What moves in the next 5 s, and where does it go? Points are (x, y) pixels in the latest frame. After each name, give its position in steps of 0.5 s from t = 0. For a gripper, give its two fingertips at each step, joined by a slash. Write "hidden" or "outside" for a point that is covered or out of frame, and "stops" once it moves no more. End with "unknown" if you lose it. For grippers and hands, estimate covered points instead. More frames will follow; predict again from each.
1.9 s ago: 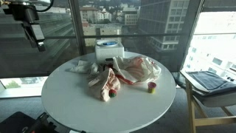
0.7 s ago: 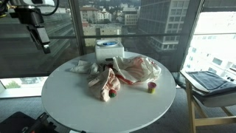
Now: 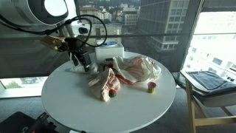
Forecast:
pink cloth: (104, 83) (104, 83) (104, 81) (105, 78) (105, 76) (114, 65) (122, 54) (125, 57) (130, 62) (132, 64) (133, 66)
gripper: (87, 71)/(77, 65) (102, 80)/(91, 75) (110, 88)/(100, 83) (109, 90)/(103, 87) (102, 74)/(101, 74) (113, 48)/(113, 48) (123, 45)/(123, 45) (125, 48)/(125, 48) (130, 58)/(129, 58) (134, 61)/(133, 61) (131, 70)/(129, 69)

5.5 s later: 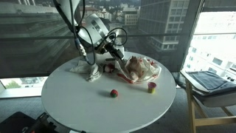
pink cloth: (135, 68) (135, 68) (135, 68) (135, 68) (134, 69) (129, 68) (120, 69) (115, 71) stops
white and red plastic bag: (138, 70) (138, 70) (138, 70) (138, 70) (138, 70) (135, 71) (129, 71) (125, 72) stops
gripper: (124, 62)/(119, 61) (118, 64)/(110, 62) (120, 66)/(110, 66) (126, 67)/(115, 68) (123, 72)/(115, 73) (117, 71)/(115, 71) (108, 61)/(107, 60) (107, 61)/(104, 61) (105, 59)/(98, 59) (108, 78)/(100, 73) (115, 89)/(106, 83)

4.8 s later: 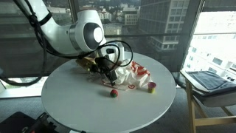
toy strawberry: (114, 93) (114, 93) (114, 93) (111, 89) (109, 71) hidden hidden hidden hidden hidden hidden
gripper: (113, 85)/(104, 79) (117, 95)/(107, 89) (120, 94)/(111, 90) (116, 94)/(111, 91) (114, 69)/(109, 68) (123, 63)/(118, 62) (127, 63)/(120, 62) (144, 63)/(135, 61) (148, 73)/(141, 68) (152, 77)/(146, 70) (156, 81)/(151, 74)

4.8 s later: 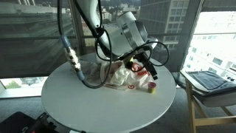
yellow tub with pink lid: (152, 88) (152, 88) (151, 87) (151, 86) (151, 86) (151, 86) (152, 86) (152, 83) (152, 75) (152, 67) (136, 51)
gripper: (156, 79)/(150, 72) (157, 86)/(152, 78) (157, 91)/(154, 83) (156, 88)/(155, 84) (156, 71)/(156, 70) (154, 70)/(149, 69) (158, 83)/(150, 77) (155, 87)/(148, 80) (153, 87)/(149, 82) (156, 76)/(151, 73) (139, 49)/(133, 49)

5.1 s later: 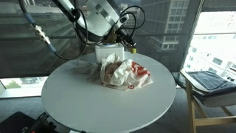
yellow tub with pink lid: (133, 49) (116, 58) hidden hidden hidden hidden hidden hidden hidden hidden hidden
white cloth: (87, 69) (87, 69) (87, 69) (87, 69) (87, 69) (87, 69) (87, 69) (87, 70) (87, 70) (86, 70) (86, 64)
gripper: (135, 47)/(130, 47) (118, 57)/(113, 56) (117, 58)/(109, 58) (110, 43)/(99, 45) (96, 53)/(86, 54) (96, 58)/(86, 59) (100, 64)/(90, 64) (98, 73)/(89, 70) (95, 74)/(91, 73) (89, 70)/(88, 70) (88, 56)/(87, 56)

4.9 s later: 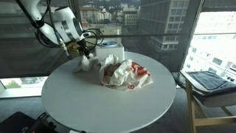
white cloth: (87, 64) (83, 62) (81, 66) (84, 73) (85, 73) (85, 73) (85, 74) (85, 73) (86, 71) (90, 64) (94, 58)
gripper: (88, 58)/(87, 58) (80, 52)/(79, 51) (81, 60)/(79, 59) (86, 68)/(85, 68) (85, 68)/(84, 68) (88, 69)/(80, 69) (88, 73)/(78, 73) (88, 75)/(79, 75) (86, 76)/(83, 76) (89, 67)/(87, 67) (94, 45)/(92, 45)

